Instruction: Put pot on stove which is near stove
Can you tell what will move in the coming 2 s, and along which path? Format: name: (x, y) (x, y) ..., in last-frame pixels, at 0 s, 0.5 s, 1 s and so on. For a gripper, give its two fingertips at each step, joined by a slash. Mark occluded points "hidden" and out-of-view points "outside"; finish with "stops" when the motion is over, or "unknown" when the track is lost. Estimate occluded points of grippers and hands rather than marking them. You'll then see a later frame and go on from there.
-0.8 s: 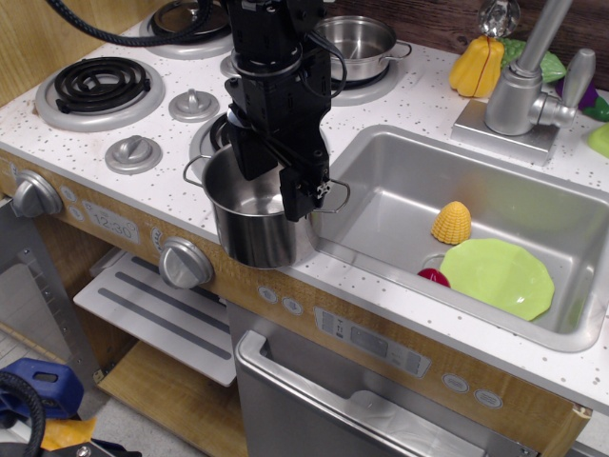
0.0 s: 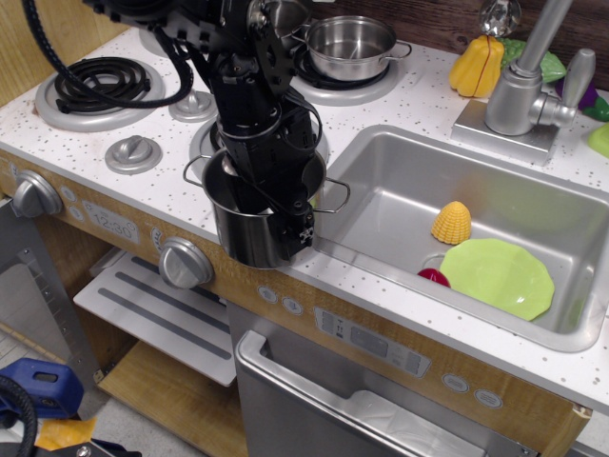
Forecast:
tall steel pot with two handles: (264, 204) (261, 175) (256, 128) (263, 111) (261, 110)
black robot gripper: (250, 213)/(290, 255) (262, 205)/(282, 230) (271, 161)/(282, 175) (278, 142)/(285, 152) (272, 135)/(277, 146)

